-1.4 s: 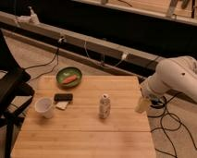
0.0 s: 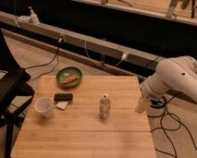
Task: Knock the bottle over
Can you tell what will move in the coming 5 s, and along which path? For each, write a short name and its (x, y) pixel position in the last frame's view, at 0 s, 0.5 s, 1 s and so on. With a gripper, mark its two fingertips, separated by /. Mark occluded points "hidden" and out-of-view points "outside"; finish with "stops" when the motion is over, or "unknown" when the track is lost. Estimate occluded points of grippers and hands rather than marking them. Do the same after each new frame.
robot's right gripper: (138, 111)/(141, 89) (138, 111)/(141, 89) (139, 111)/(140, 97) (137, 108)/(138, 95) (137, 106)/(138, 92) (132, 110)/(132, 96) (133, 110)/(133, 97) (129, 111)/(129, 98) (131, 111)/(130, 98) (129, 112)/(129, 98) (128, 109)/(127, 96)

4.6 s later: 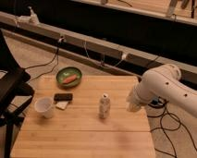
robot's right gripper: (129, 110)/(128, 96) (127, 109)/(126, 97) (124, 107)/(124, 100) (124, 105)/(123, 97) (119, 107)/(118, 100) (118, 105)/(117, 98) (117, 107)/(116, 99) (113, 107)/(113, 100) (111, 103)/(110, 96) (111, 110)/(109, 97) (107, 107)/(106, 95)

